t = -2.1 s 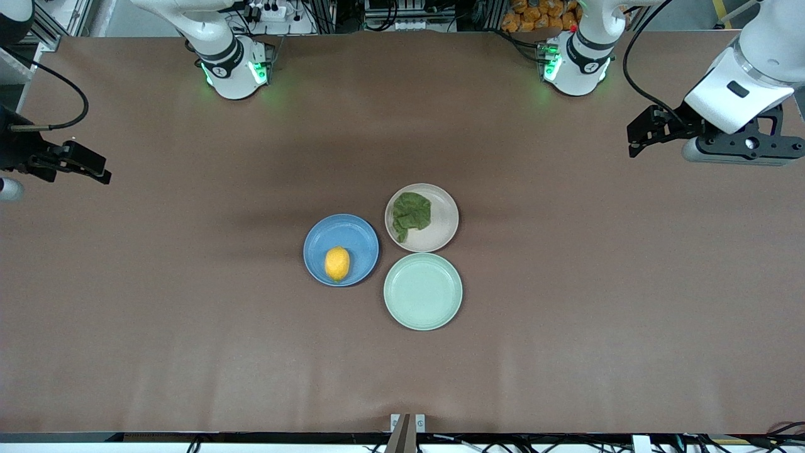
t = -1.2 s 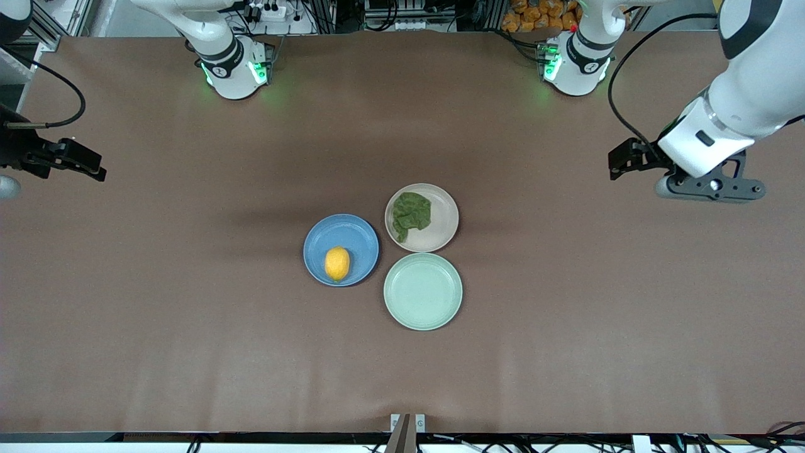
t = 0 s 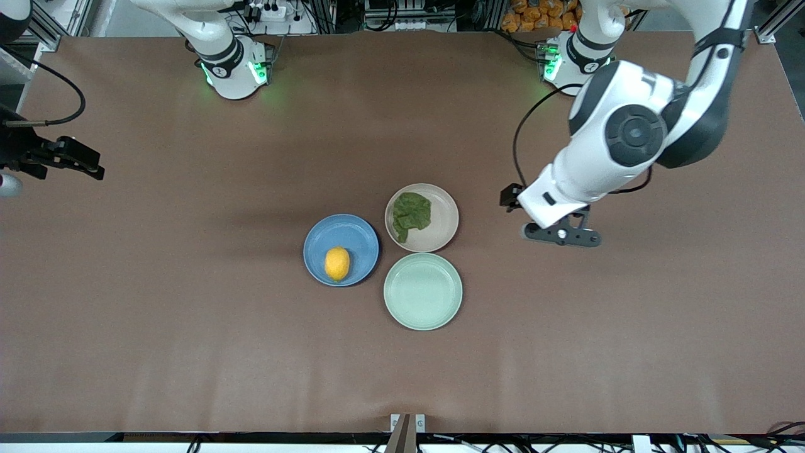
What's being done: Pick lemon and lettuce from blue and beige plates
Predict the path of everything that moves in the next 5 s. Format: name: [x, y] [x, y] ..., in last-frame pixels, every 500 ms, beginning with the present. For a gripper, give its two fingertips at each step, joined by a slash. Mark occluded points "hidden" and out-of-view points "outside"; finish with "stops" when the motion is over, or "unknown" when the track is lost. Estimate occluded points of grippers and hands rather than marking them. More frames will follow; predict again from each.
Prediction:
yellow lemon: [337, 263] [337, 263] [337, 263] [337, 263] [337, 263] [337, 263] [337, 263] [334, 263] [328, 262] [323, 262] [286, 259]
robot's left gripper: [509, 209]/[552, 215] [468, 213]/[508, 214] [427, 213]/[463, 210] [404, 211]/[437, 205] [397, 212]/[429, 207] [396, 215]/[427, 210] [393, 218]/[423, 212] [397, 221]/[411, 217] [401, 220]/[402, 219] [408, 210]/[409, 210] [435, 234]/[437, 233]
robot's right gripper: [48, 174]/[101, 175] [72, 187]/[124, 184] [156, 228]/[203, 223] [216, 246]/[259, 243] [264, 255]/[303, 256] [288, 267]/[324, 269] [311, 266]/[345, 269] [320, 265]/[353, 268] [326, 262]/[355, 264] [327, 257]/[348, 259] [281, 248]/[304, 250]

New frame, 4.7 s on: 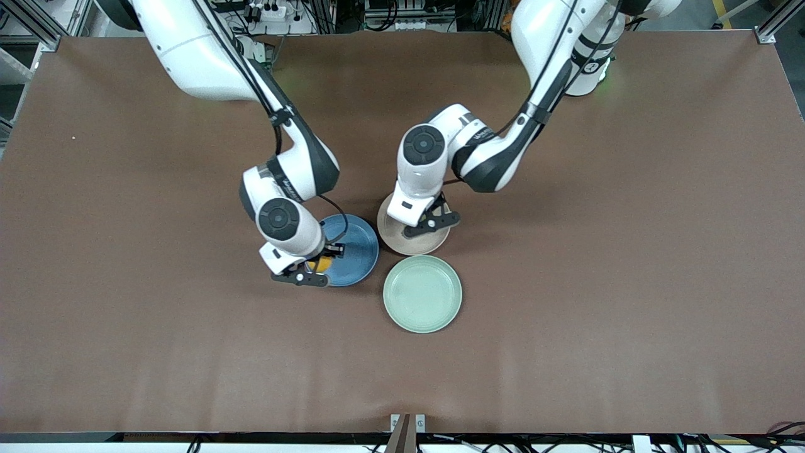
yellow lemon: [321, 262] [256, 256] [201, 250] [193, 246] stops
green lettuce leaf: hidden [474, 249] [522, 273] [560, 283] [584, 288] hidden [581, 296] stops
robot's left gripper: [415, 217]/[417, 217] [455, 245]/[456, 245] [511, 274]/[513, 273] [556, 287]/[557, 287] [572, 289]/[580, 290] [563, 287]/[599, 292] [552, 262]/[591, 267] [573, 233]/[612, 235] [578, 210]/[618, 212] [588, 206]/[632, 207] [609, 181]/[659, 185]
robot's right gripper: [312, 252]/[334, 254] [250, 247]/[274, 248] [192, 243]/[215, 242] [178, 242]/[200, 238] [184, 240]/[206, 236] [189, 242]/[210, 238] [174, 242]/[207, 238] [130, 249]/[168, 246] [69, 226]/[114, 224] [35, 195]/[83, 199] [13, 183]/[65, 187]

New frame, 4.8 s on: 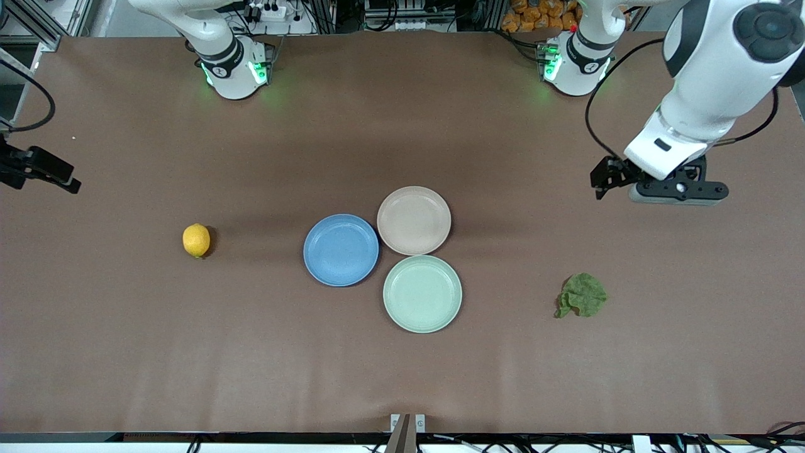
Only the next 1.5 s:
robot's left gripper: [599, 197]/[647, 199] [621, 157]/[675, 161] [637, 138]/[692, 141] [644, 137]/[700, 141]
robot's right gripper: [26, 185]/[77, 189] [9, 186]/[62, 190] [16, 191]/[70, 194] [25, 186]/[78, 189]

